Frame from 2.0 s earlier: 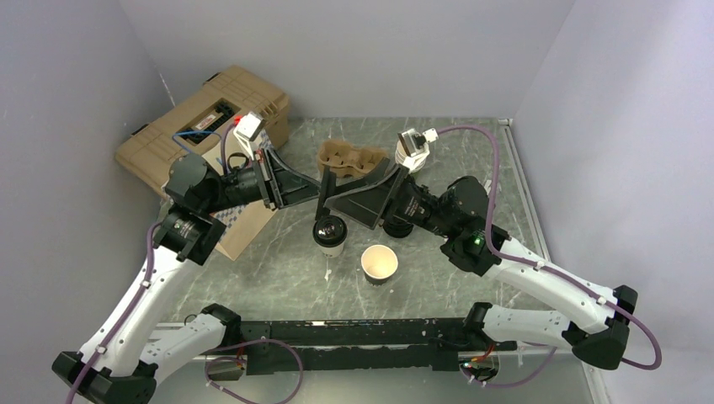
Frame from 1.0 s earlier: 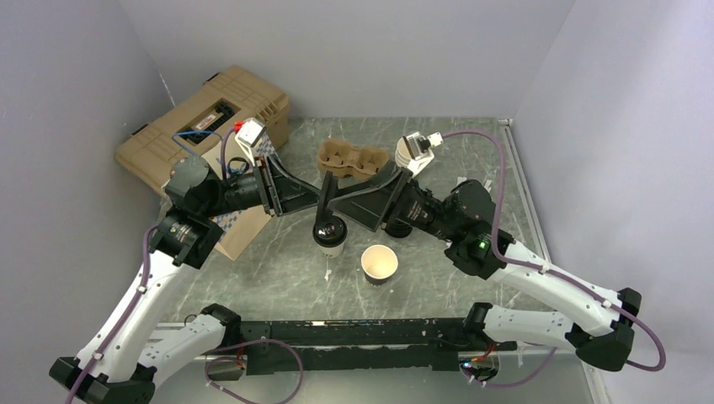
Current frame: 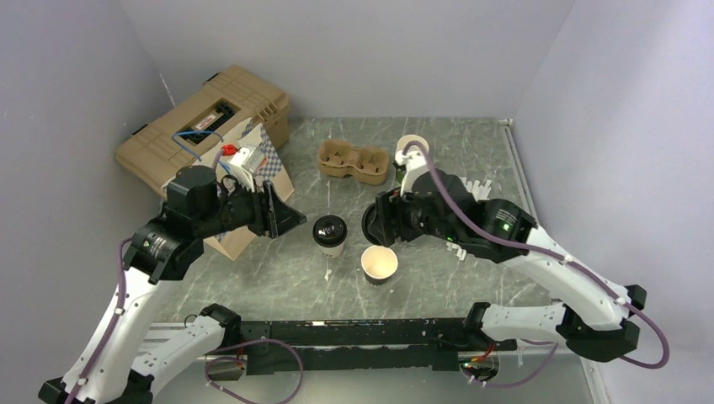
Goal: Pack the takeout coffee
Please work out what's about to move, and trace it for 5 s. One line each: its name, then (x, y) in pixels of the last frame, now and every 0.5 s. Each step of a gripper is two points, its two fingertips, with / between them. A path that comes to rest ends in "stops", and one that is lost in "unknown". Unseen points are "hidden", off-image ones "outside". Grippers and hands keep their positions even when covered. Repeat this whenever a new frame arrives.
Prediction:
black cup lid: (374, 223) (379, 241) (379, 255) (379, 259) stops
robot's left gripper: (291, 211)/(305, 218) (289, 231)/(303, 239) (290, 235)/(304, 243) stops
robot's right gripper: (371, 227)/(396, 216) (375, 247)/(398, 232) (369, 257)/(390, 240) (368, 264)/(388, 248) (369, 265)/(389, 248) (370, 266)/(390, 250) (371, 264)/(391, 248) (370, 265)/(390, 249) (369, 266)/(391, 248) (366, 265)/(391, 245) (369, 251)/(394, 235)

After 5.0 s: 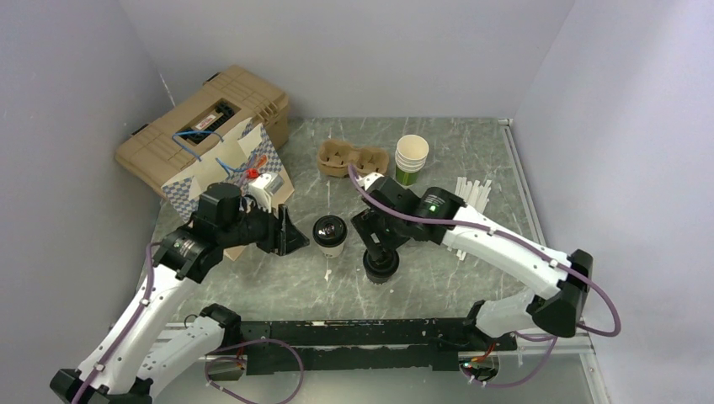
robot's left gripper: (295, 234)/(308, 241) (331, 251)/(348, 260) (350, 254)/(368, 260) (354, 257)/(370, 261) (356, 257)/(370, 261) (361, 258)/(371, 260) (363, 258)/(371, 259) (364, 258)/(370, 260) (364, 259)/(370, 260) stops
robot's right gripper: (371, 250)/(395, 234) (392, 249)/(404, 242) (392, 248)/(399, 245) (389, 249)/(395, 246) (390, 250)/(394, 248) (392, 249)/(393, 249) (393, 251)/(393, 250) stops

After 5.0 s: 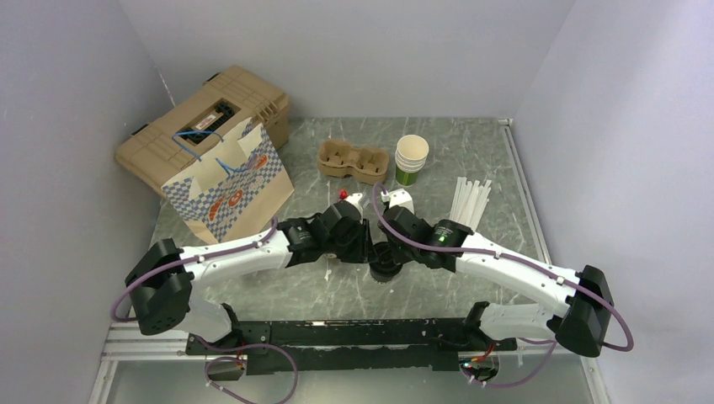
robot's left gripper: (368, 263)/(375, 263) (372, 259)/(378, 260) (372, 259)/(379, 260) (371, 263)/(378, 265) (376, 260)/(382, 262) (372, 259)/(377, 261) (366, 244)/(376, 249) (331, 192)/(357, 205) (239, 134)/(281, 147) (163, 123)/(205, 124) (154, 163)/(187, 155)
robot's right gripper: (397, 254)/(397, 253) (399, 251)/(400, 251) (399, 254)/(402, 253) (395, 259)/(402, 257) (391, 254)/(404, 251) (395, 247)/(412, 244) (400, 245)/(418, 241) (398, 243)/(417, 238) (390, 232)/(410, 225) (381, 232)/(402, 223) (378, 236)/(397, 226)

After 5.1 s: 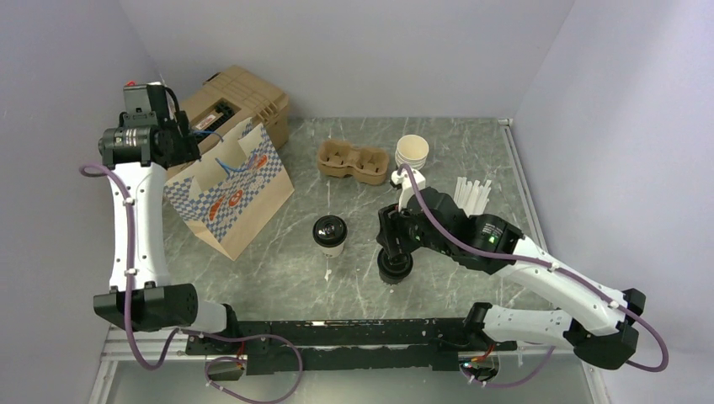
checkered paper bag with blue handles: (229, 190) (229, 190) (230, 190) (235, 192) (243, 202) (248, 213) (252, 216) (255, 214) stops
robot's left gripper: (155, 165)/(188, 156) (176, 164)/(204, 156) (190, 164)/(209, 159) (208, 170)/(208, 170) (209, 181)/(209, 181) (211, 203)/(211, 203) (217, 210)/(217, 210) (221, 210)/(221, 210) stops
robot's right gripper: (378, 238)/(397, 227) (377, 241)/(396, 230) (377, 241)/(396, 230) (377, 241)/(396, 230) (370, 233)/(389, 221) (355, 212)/(375, 201) (359, 174)/(378, 168) (344, 159)/(364, 158) (347, 152)/(365, 154) (346, 155)/(363, 157) (348, 158)/(359, 159)

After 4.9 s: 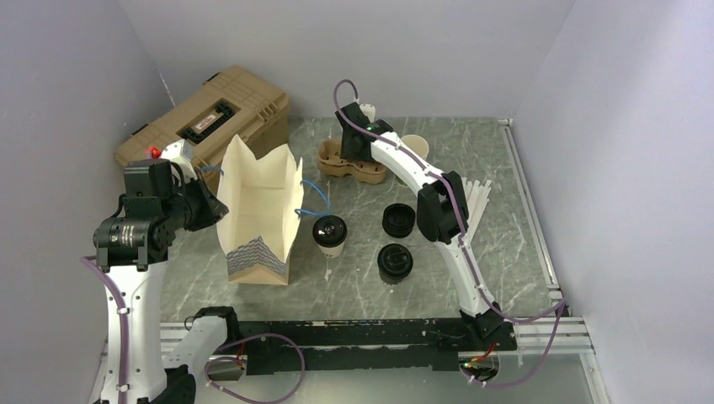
checkered paper bag with blue handles: (259, 212) (259, 212) (259, 212) (260, 213) (261, 211) (264, 208) (267, 209) (276, 217) (284, 219) (275, 226) (276, 220)
brown cardboard cup carrier: (353, 161) (353, 161) (355, 138) (362, 119) (339, 140) (302, 176) (261, 212) (259, 219) (276, 208) (269, 233) (271, 238)
robot's left gripper: (226, 209)/(226, 209) (226, 209)/(226, 209) (225, 209)/(225, 209) (225, 209)/(225, 209) (232, 200)/(232, 200) (236, 198)/(236, 198) (239, 201)/(239, 201) (242, 209)/(242, 209) (243, 217)/(243, 217) stops
robot's right gripper: (348, 158)/(359, 159) (349, 158)/(359, 159) (351, 137)/(359, 138) (361, 126)/(369, 127) (348, 126)/(357, 121) (307, 179)/(311, 169) (267, 215)/(268, 206) (265, 219)/(268, 211) (284, 207)/(288, 199) (275, 232)/(278, 223) (268, 232)/(277, 209)

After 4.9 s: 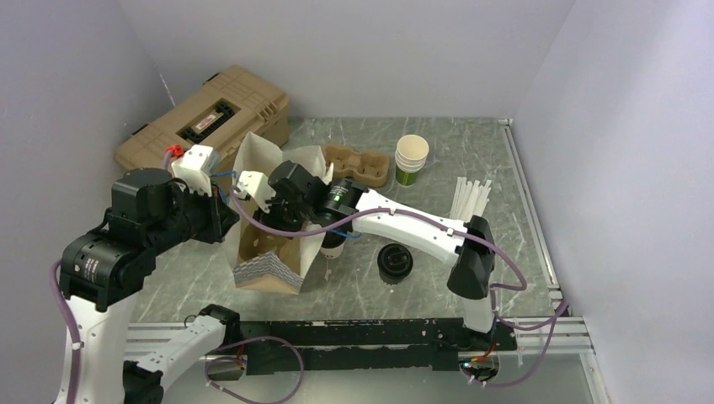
black cup lid: (395, 260) (395, 260) (395, 260) (395, 260) (395, 260) (395, 260) (395, 260) (395, 260) (400, 260) (372, 225) (341, 187)
dark paper coffee cup: (394, 266) (394, 266) (394, 266) (394, 266) (394, 266) (394, 266) (394, 266) (394, 266) (399, 264) (359, 229) (315, 192)
checkered paper bag with blue handles: (278, 218) (272, 229) (266, 226) (260, 210) (261, 207) (262, 209) stops
brown cardboard cup carrier: (271, 237) (270, 243) (264, 243) (257, 224) (258, 209) stops
robot's left gripper: (239, 216)/(239, 216) (237, 222)/(237, 222) (231, 221)/(231, 221) (221, 206)/(221, 206) (221, 209)/(221, 209) (224, 218)/(224, 218) stops
robot's right gripper: (272, 230)/(276, 217) (263, 233)/(275, 201) (292, 198)/(315, 162) (357, 230)/(387, 207) (380, 247)/(412, 232) (377, 256)/(407, 244) (377, 260)/(407, 249) (376, 262)/(407, 250) (382, 261)/(411, 250) (374, 210)/(405, 199) (322, 187)/(347, 165)

